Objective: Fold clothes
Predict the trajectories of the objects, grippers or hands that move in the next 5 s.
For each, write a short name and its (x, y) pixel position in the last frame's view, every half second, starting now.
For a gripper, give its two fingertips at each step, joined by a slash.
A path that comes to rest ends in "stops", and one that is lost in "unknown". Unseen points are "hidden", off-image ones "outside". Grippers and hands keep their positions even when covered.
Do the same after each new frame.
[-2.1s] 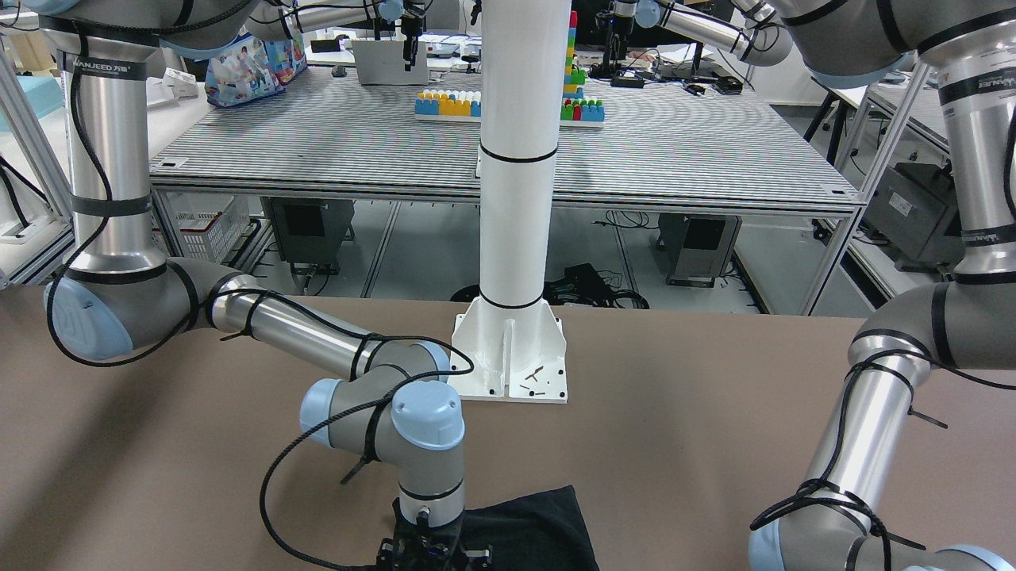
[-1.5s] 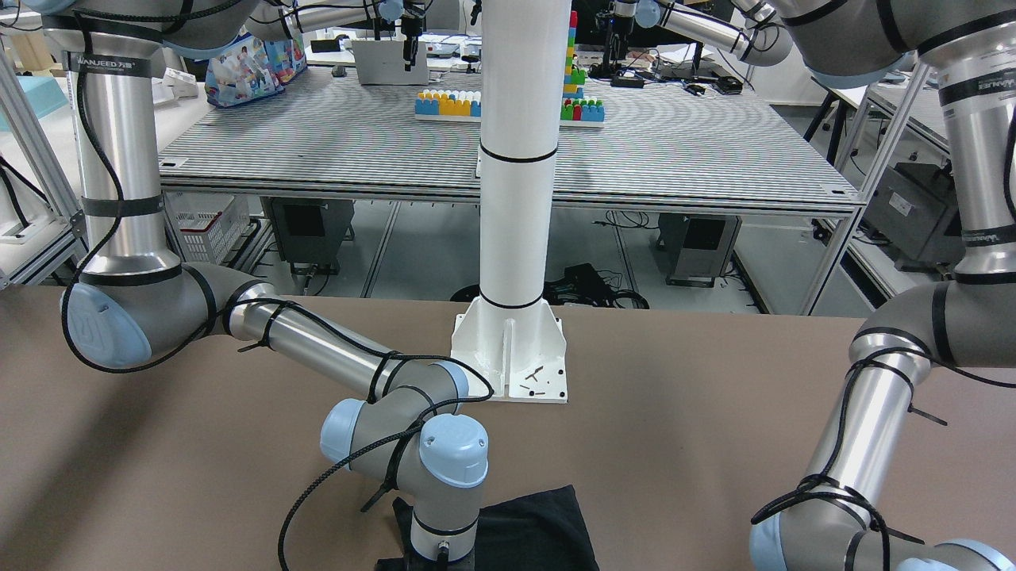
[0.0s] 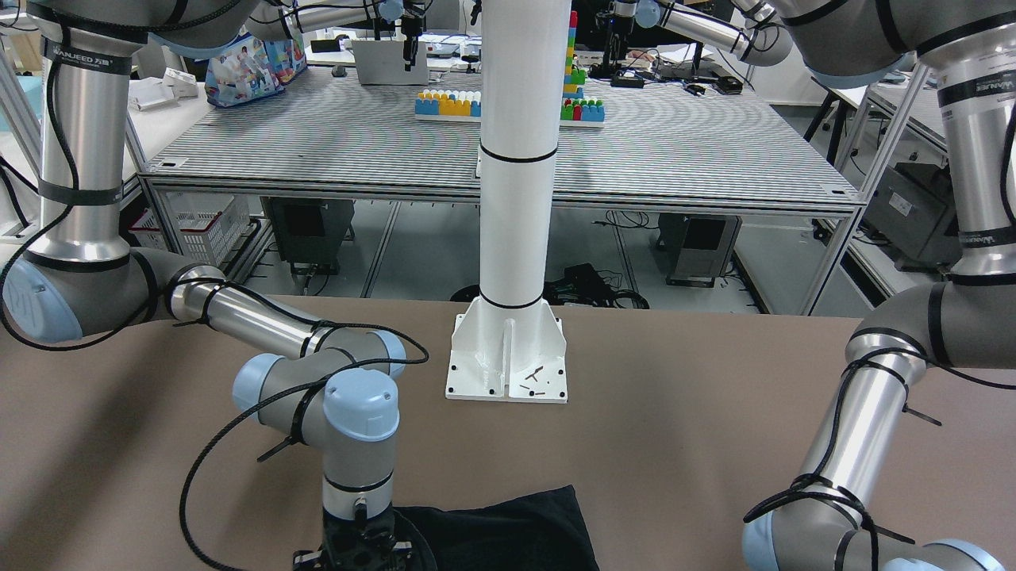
black garment: (498, 538) (495, 538) (491, 538) (489, 538) (489, 538) (483, 537) (474, 535) (465, 533) (461, 531) stops
left gripper: outside outside outside (422, 566)/(450, 536) (421, 566)/(450, 537) (401, 558)/(425, 535) (374, 546)/(391, 532) (347, 535)/(357, 529) (337, 524)/(359, 520) (331, 514)/(366, 510) (319, 519)/(378, 517)

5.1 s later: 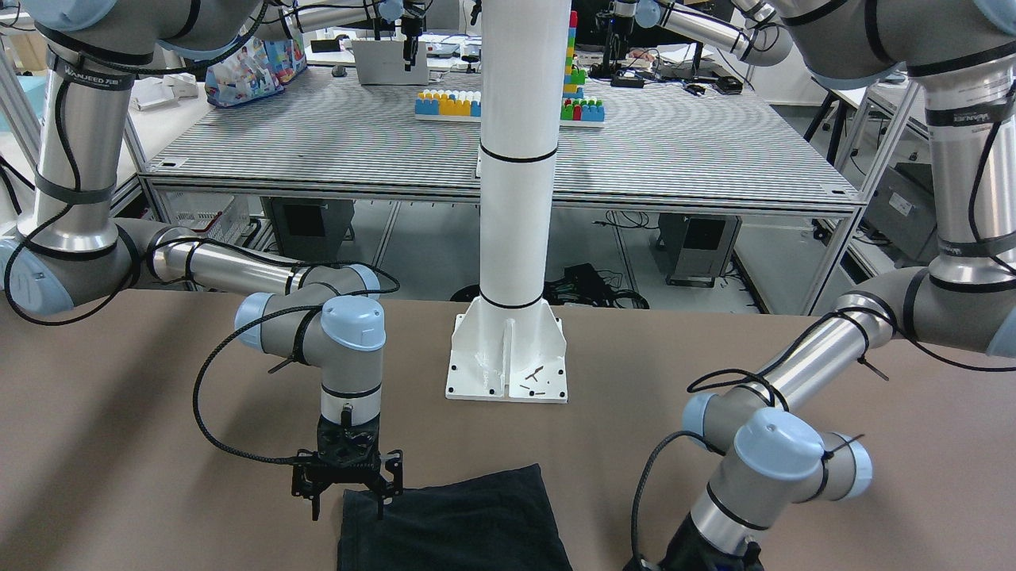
right gripper: outside outside (544, 501)/(587, 508) (523, 478)/(562, 481) (513, 466)/(549, 468) (518, 468)/(551, 473) (518, 469)/(547, 476) (518, 469)/(544, 479) (523, 472)/(539, 478) (528, 474)/(535, 477) (536, 470)/(542, 473)

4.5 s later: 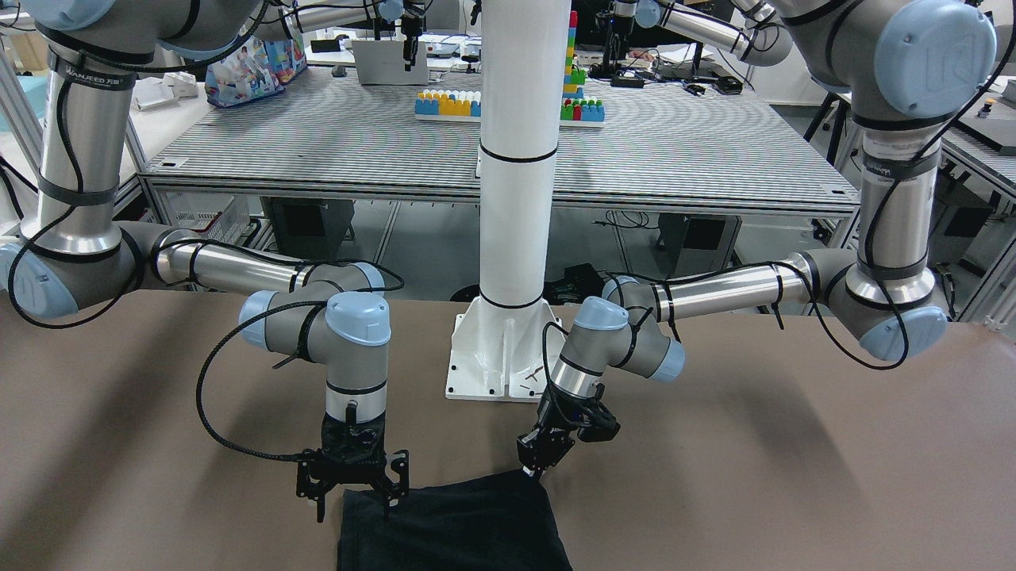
black garment: (457, 528) (463, 527) (473, 523) (484, 517) stops
left gripper: (321, 522)/(387, 520) (321, 522)/(387, 520) (336, 512)/(399, 515) (361, 497)/(418, 508) (380, 493)/(434, 509) (391, 490)/(443, 511) (384, 485)/(435, 507) (388, 479)/(434, 499) (395, 484)/(432, 501) (404, 492)/(427, 503) (416, 496)/(424, 499)
right gripper: (529, 474)/(535, 477) (536, 470)/(543, 473) (548, 464)/(554, 467) (560, 459)/(567, 460) stops

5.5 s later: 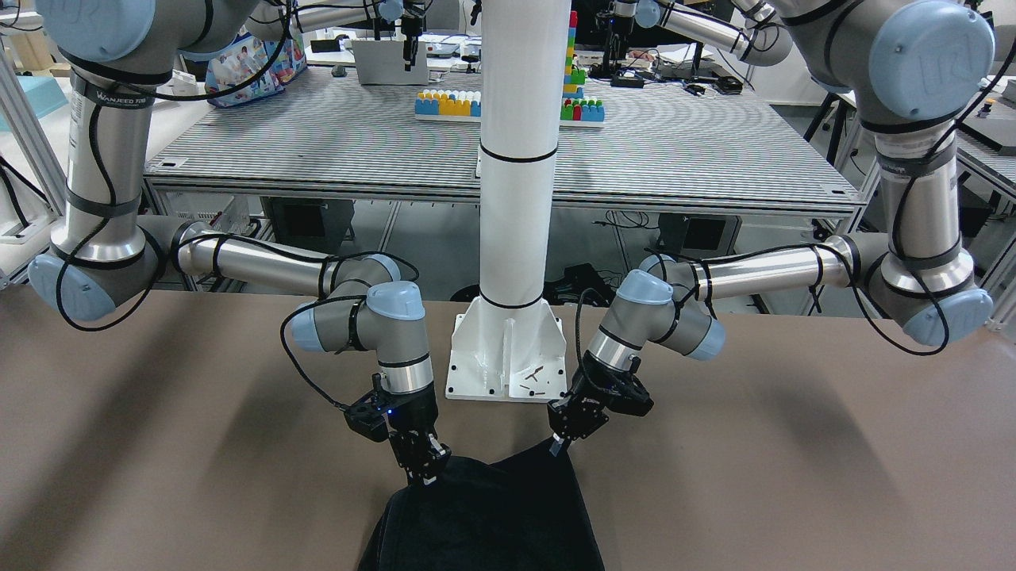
black garment: (486, 515) (486, 503) (487, 490) (484, 495) (475, 530) (470, 558) (479, 562) (488, 566) (494, 569) (489, 569) (483, 569)
left gripper: (422, 481)/(430, 484) (421, 453)/(429, 456) (420, 426)/(428, 428) (414, 434)/(423, 436) (402, 500)/(411, 502) (392, 550)/(402, 552) outside outside outside outside outside
right gripper: (552, 450)/(559, 452) (564, 437)/(570, 439) (575, 424)/(582, 425) (578, 443)/(585, 444) (567, 514)/(576, 515) (559, 568)/(568, 569) outside outside outside outside outside

